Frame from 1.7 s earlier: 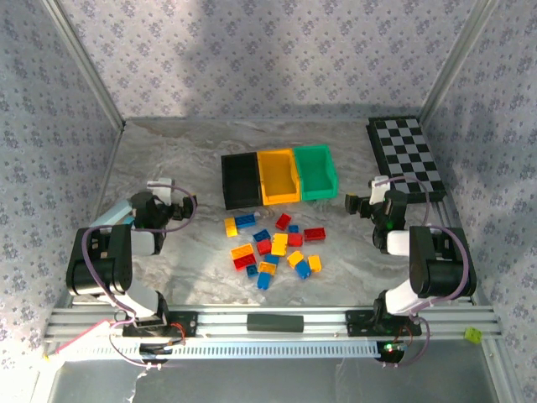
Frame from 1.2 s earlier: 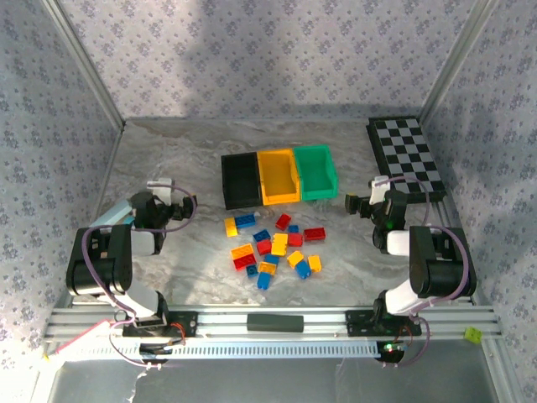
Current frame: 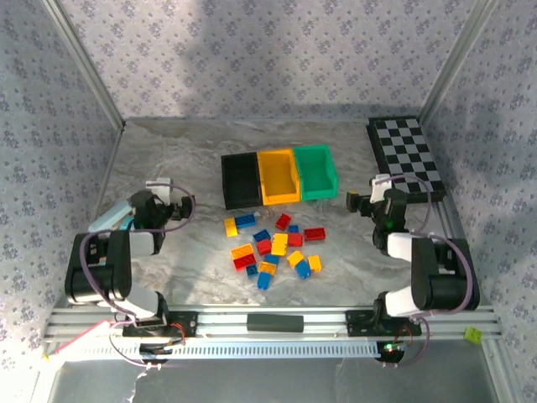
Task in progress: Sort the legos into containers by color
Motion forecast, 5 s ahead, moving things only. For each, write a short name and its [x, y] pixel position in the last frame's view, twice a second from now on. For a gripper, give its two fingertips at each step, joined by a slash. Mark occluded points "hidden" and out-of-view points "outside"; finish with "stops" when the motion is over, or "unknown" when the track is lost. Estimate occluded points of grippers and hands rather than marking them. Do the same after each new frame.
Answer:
robot's left gripper: [162, 193]/[189, 195] [140, 196]/[168, 185] [179, 215]/[202, 207] [228, 226]/[253, 230] [232, 238]/[254, 247] [228, 243]/[249, 252] [231, 245]/[251, 251] [237, 244]/[250, 247] [238, 236]/[242, 237] [233, 238]/[237, 239] [221, 241]/[241, 247]
robot's right gripper: [353, 191]/[381, 190] [364, 178]/[393, 184] [332, 198]/[358, 203] [330, 202]/[357, 206] stops

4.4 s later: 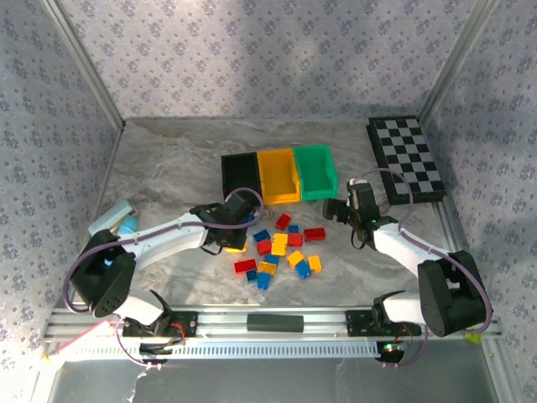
long yellow brick: [236, 247] [236, 249] hidden [238, 251] [240, 235] [243, 214] [246, 194] stops
small blue brick: [252, 275] [252, 275] [252, 275] [250, 284] stops
robot's left gripper: [234, 238]/[237, 239] [223, 240]/[242, 246] [224, 246]/[247, 254] [228, 245]/[247, 251] [230, 233]/[248, 239] [232, 174]/[251, 177] [227, 172]/[254, 179] [206, 203]/[234, 207] [194, 217]/[221, 218] stops
robot's right gripper: [329, 205]/[358, 208] [329, 205]/[357, 208] [328, 205]/[356, 208] [328, 205]/[356, 208] [327, 205]/[355, 208] [326, 205]/[354, 208] [324, 205]/[352, 207] [317, 204]/[345, 204] [290, 255]/[313, 246] [290, 272]/[311, 263] [286, 270]/[307, 262]

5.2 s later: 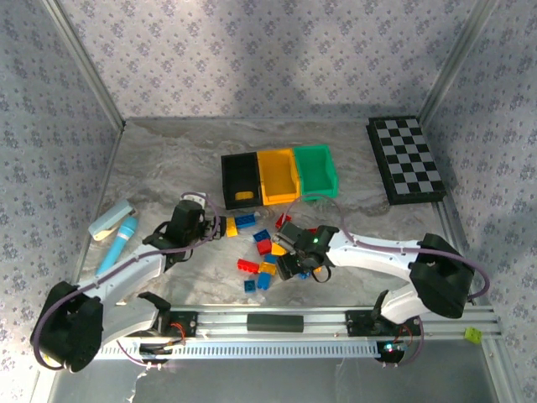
blue brick: [303, 271] hidden hidden hidden hidden hidden [276, 168] stops
robot's right gripper: [285, 270]/[306, 261] [291, 272]/[310, 264] [294, 272]/[302, 268] [293, 234]/[302, 232] [267, 178]/[283, 175] [289, 209]/[307, 205] [309, 235]/[331, 234] [300, 230]/[321, 229] [309, 243]/[328, 241] [311, 230]/[319, 229] [308, 175]/[324, 176]

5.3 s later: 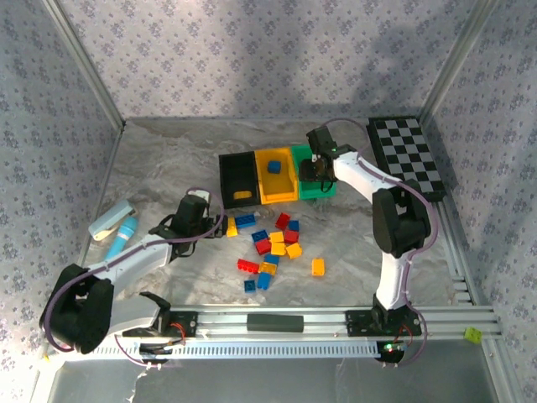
long yellow brick: [243, 195] [235, 199] [232, 202] stops
blue brick: [274, 167] [268, 172] [267, 175] [268, 176] [268, 176] [268, 176] [268, 176] hidden hidden [268, 176] [268, 176]
yellow square brick: [318, 267] [318, 267] [318, 267] [318, 267] [318, 267] hidden hidden hidden [237, 181] stops
black bin: [239, 180] [232, 184] [228, 187] stops
yellow bin: [276, 175] [270, 181] [267, 186] stops
green bin: [314, 171] [307, 178] [305, 184] stops
robot's left gripper: [195, 218]/[222, 220] [195, 219]/[222, 221] [195, 220]/[222, 221] [195, 219]/[222, 220] [195, 217]/[222, 218] [185, 215]/[212, 214] [172, 221]/[196, 215] [173, 225]/[196, 217] [177, 226]/[199, 218] [191, 225]/[213, 221] [215, 233]/[235, 233]
robot's right gripper: [305, 175]/[322, 175] [299, 184]/[316, 184] [296, 195]/[315, 195] [302, 225]/[322, 222] [311, 272]/[331, 270] [311, 272]/[321, 271] [280, 250]/[290, 248] [229, 196]/[240, 193] [227, 192]/[245, 187] [272, 192]/[291, 189] [324, 209]/[342, 210]

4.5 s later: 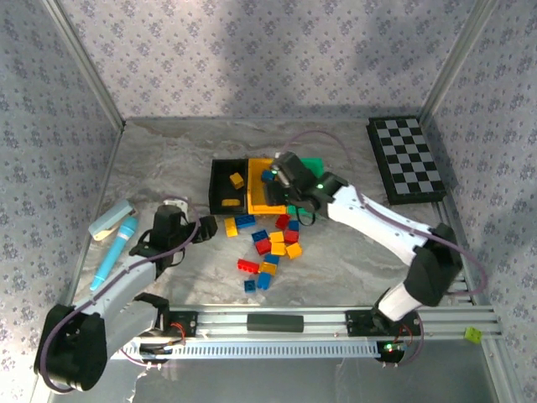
yellow rectangular brick: [231, 227] [231, 227] hidden hidden hidden hidden hidden [232, 188] stops
robot's left gripper: [190, 225]/[212, 221] [215, 233]/[235, 233] [222, 231]/[240, 231] [224, 231]/[235, 231] [223, 225]/[231, 225] [216, 197]/[223, 198] [219, 189]/[235, 191] [211, 211]/[228, 212] [210, 219]/[226, 220] [207, 219]/[224, 220] [204, 225]/[220, 225]
robot's right gripper: [270, 192]/[290, 189] [323, 209]/[342, 210] [331, 212]/[349, 213] [329, 216]/[347, 217] [330, 214]/[348, 215] [330, 214]/[348, 215] [325, 216]/[343, 216] [293, 238]/[309, 233] [285, 250]/[301, 244] [283, 251]/[298, 245] [282, 242]/[294, 238]

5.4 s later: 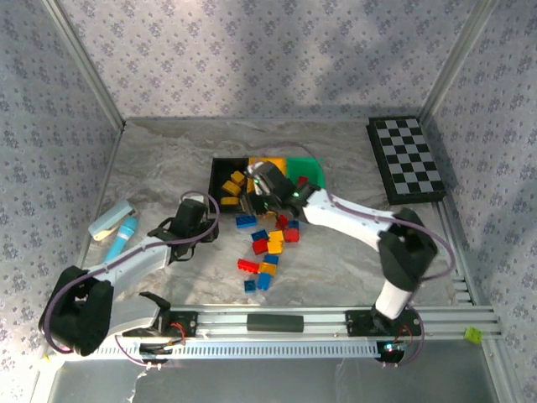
robot's left gripper: [197, 226]/[213, 225] [195, 227]/[210, 224] [197, 227]/[212, 225] [216, 235]/[229, 234] [230, 248]/[244, 250] [234, 258]/[253, 264] [238, 257]/[258, 265] [236, 257]/[256, 267] [237, 257]/[254, 266] [250, 227]/[268, 235] [292, 173]/[309, 181]
robot's right gripper: [248, 202]/[260, 197] [216, 177]/[232, 170] [243, 198]/[259, 190] [304, 203]/[322, 200] [329, 209]/[347, 209] [330, 214]/[348, 214] stops

